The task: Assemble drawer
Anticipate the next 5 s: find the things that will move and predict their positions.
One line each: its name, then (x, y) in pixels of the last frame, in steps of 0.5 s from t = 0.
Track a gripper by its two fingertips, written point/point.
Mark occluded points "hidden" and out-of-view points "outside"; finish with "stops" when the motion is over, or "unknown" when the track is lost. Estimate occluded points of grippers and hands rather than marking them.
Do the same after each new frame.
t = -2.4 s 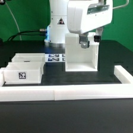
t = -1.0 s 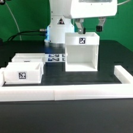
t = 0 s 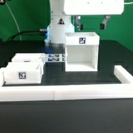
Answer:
white drawer housing: (82, 52) (82, 52) (82, 52) (82, 52) (81, 52) (80, 52) (82, 54) (87, 59) (90, 63) stops
gripper: (83, 29)/(102, 29) (84, 32)/(103, 31) (85, 35)/(103, 34) (87, 38)/(105, 37) (94, 38)/(98, 38) (95, 38)/(96, 38) (96, 39)/(97, 39) (101, 43)/(103, 43) (106, 47)/(108, 47) (108, 47)/(109, 47) (110, 47)/(111, 46)

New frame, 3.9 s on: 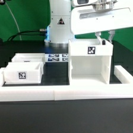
white drawer housing: (90, 63) (90, 63) (90, 63) (89, 63) (97, 63) (100, 63) (103, 63) (106, 63) (108, 64) (109, 65) (111, 66)
gripper: (106, 46)/(107, 46) (108, 48)/(109, 47) (109, 47)/(111, 47) (111, 46)/(112, 46) (117, 47)/(118, 46) (118, 46)/(119, 46) (119, 47)/(120, 48) (120, 49)/(121, 49) (124, 52)/(124, 52) (125, 53)/(126, 54) (130, 55)/(131, 55)

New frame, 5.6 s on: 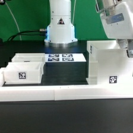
gripper: (127, 55)/(132, 56) (126, 54)/outside (110, 39)/(124, 37) (104, 36)/(120, 33) (79, 38)/(101, 34) (52, 42)/(76, 37) (46, 46)/(70, 42) (35, 54)/(57, 53) (35, 54)/(57, 53) (32, 61)/(53, 60) (30, 69)/(51, 69)

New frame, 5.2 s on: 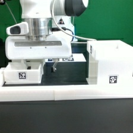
white drawer with knob: (23, 73) (23, 73) (23, 73) (23, 72) (25, 71) (38, 69) (51, 68) (53, 69) (54, 70) (55, 72) (56, 73)
gripper: (30, 72)/(50, 71) (31, 74)/(51, 74) (38, 74)/(43, 74) (40, 74)/(41, 74) (43, 72)/(44, 72) (51, 68)/(52, 68) (67, 68)/(68, 68) (66, 68)/(67, 68) (62, 69)/(63, 69) (58, 70)/(59, 70) (55, 70)/(56, 70)

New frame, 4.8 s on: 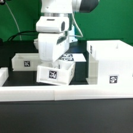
white drawer with knob: (56, 72) (57, 73) (59, 74) (51, 74) (44, 74) (53, 75) (57, 76) (59, 76) (65, 76) stops
gripper: (57, 70)/(57, 70) (55, 70)/(55, 70) (55, 70)/(55, 69) (49, 70)/(49, 69) (38, 69)/(39, 69) (49, 71)/(49, 70) (56, 72)/(56, 71) (57, 72)/(57, 71) (61, 71)/(61, 71) (62, 71)/(62, 71) (63, 73)/(63, 72)

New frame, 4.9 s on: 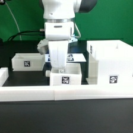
white drawer with knob: (65, 76) (68, 76) (70, 77) (71, 77) (75, 78) (75, 78) (76, 78) (78, 78) (80, 79) stops
gripper: (62, 73)/(62, 72) (63, 74)/(63, 73) (66, 73)/(66, 73) (66, 74)/(66, 73) (69, 75)/(69, 74) (70, 74)/(70, 74) (69, 75)/(69, 75) (69, 75)/(69, 74) (72, 76)/(72, 75) stops

